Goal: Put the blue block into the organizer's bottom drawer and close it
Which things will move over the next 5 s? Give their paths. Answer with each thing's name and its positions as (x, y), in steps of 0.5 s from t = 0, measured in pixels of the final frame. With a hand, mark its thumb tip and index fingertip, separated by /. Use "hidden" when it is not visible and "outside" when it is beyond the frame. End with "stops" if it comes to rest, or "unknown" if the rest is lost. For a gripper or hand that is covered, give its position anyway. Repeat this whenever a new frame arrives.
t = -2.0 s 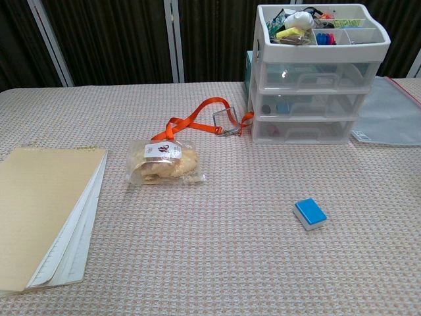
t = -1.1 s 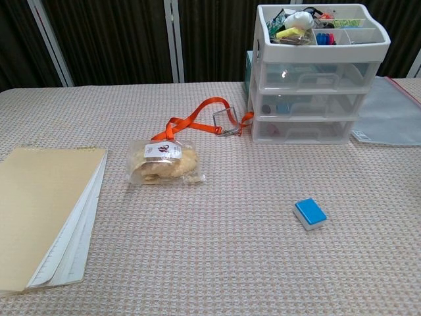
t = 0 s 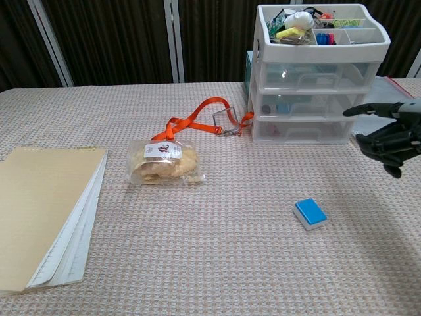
blue and white block: (310, 214) (310, 214) (310, 214) (310, 214) (310, 214) (310, 214) (310, 214) (310, 214) (310, 214) (310, 214) (312, 225)
clear plastic drawer: (299, 124) (299, 124) (299, 124) (299, 124) (299, 124) (299, 124) (298, 124) (297, 128) (297, 138) (297, 149) (297, 157)
five-fingered robot hand: (343, 114)/(357, 136) (301, 139)/(305, 148) (297, 142)/(297, 146) (293, 141)/(294, 140) (290, 139)/(294, 134) (289, 136)/(297, 131) (286, 135)/(294, 131) (283, 140)/(292, 135) (282, 152)/(293, 147) (277, 161)/(289, 158) (272, 167)/(288, 167)

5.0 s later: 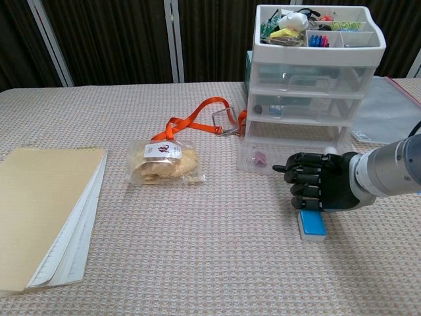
blue and white block: (312, 225) (312, 228) (312, 228) (312, 228) (312, 228) (312, 228) (312, 228) (308, 221) (313, 157) (325, 126) (304, 159)
five-fingered robot hand: (272, 167)/(288, 167) (272, 167)/(288, 167) (273, 147)/(284, 157) (328, 201)/(311, 156) (329, 257)/(309, 207) (318, 244)/(303, 203) (321, 244)/(308, 211) (315, 235)/(307, 206) (318, 171)/(312, 144) (329, 139)/(328, 115) (328, 142)/(326, 105)

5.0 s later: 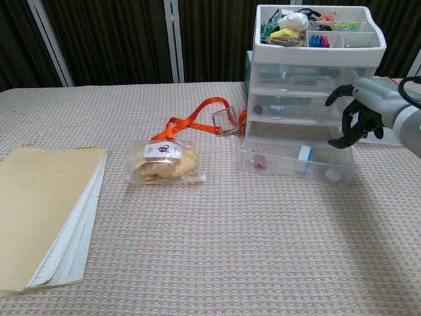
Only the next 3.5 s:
blue and white block: (304, 159) (303, 161) (303, 161) (303, 161) (303, 158) (304, 147) (304, 136) (304, 128)
clear plastic drawer: (297, 158) (297, 158) (297, 158) (297, 158) (297, 156) (297, 146) (296, 133) (295, 124)
five-fingered robot hand: (328, 142)/(326, 105) (326, 149)/(310, 101) (369, 183)/(316, 142) (366, 209)/(306, 181) (358, 206)/(307, 189) (354, 192)/(310, 176) (351, 176)/(313, 161) (351, 162)/(316, 147)

